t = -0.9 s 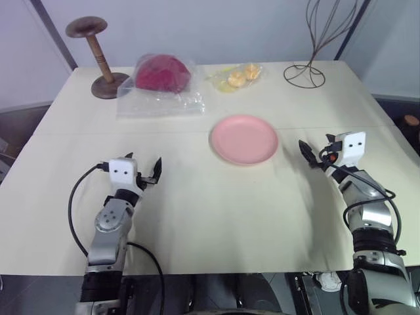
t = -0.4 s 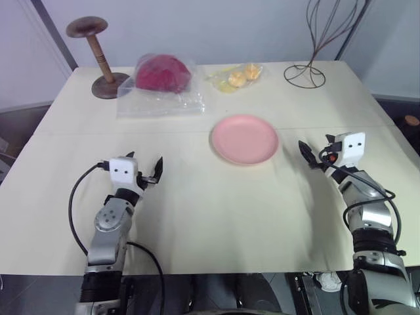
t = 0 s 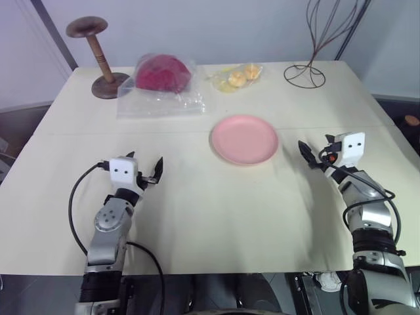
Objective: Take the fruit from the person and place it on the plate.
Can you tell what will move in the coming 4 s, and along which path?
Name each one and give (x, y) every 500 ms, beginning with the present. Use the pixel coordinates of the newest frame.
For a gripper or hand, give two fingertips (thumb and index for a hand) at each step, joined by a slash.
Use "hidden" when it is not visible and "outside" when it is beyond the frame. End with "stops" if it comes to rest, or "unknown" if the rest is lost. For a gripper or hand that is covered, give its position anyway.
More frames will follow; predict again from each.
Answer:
yellow bell pepper: hidden hidden (387, 54) (355, 62) (324, 70) (304, 79) (294, 92) (283, 106) (270, 115)
left gripper: (135, 152)/(163, 156) (134, 151)/(161, 156) (133, 149)/(161, 155) (146, 144)/(170, 157) (159, 139)/(178, 159) (165, 136)/(182, 160) (161, 143)/(179, 165) (157, 149)/(175, 170) (154, 152)/(172, 173)
right gripper: (299, 140)/(325, 135) (297, 140)/(324, 135) (297, 140)/(324, 135) (299, 131)/(327, 125) (301, 122)/(330, 115) (300, 105)/(329, 97) (285, 108)/(312, 101) (270, 111)/(294, 106) (254, 114)/(277, 110)
person's hand: outside outside (385, 38)/(355, 60) (356, 47)/(326, 66) (328, 55)/(297, 71) (319, 66)/(287, 79) (353, 88)/(330, 95) (387, 111)/(372, 111) (411, 125)/(402, 120)

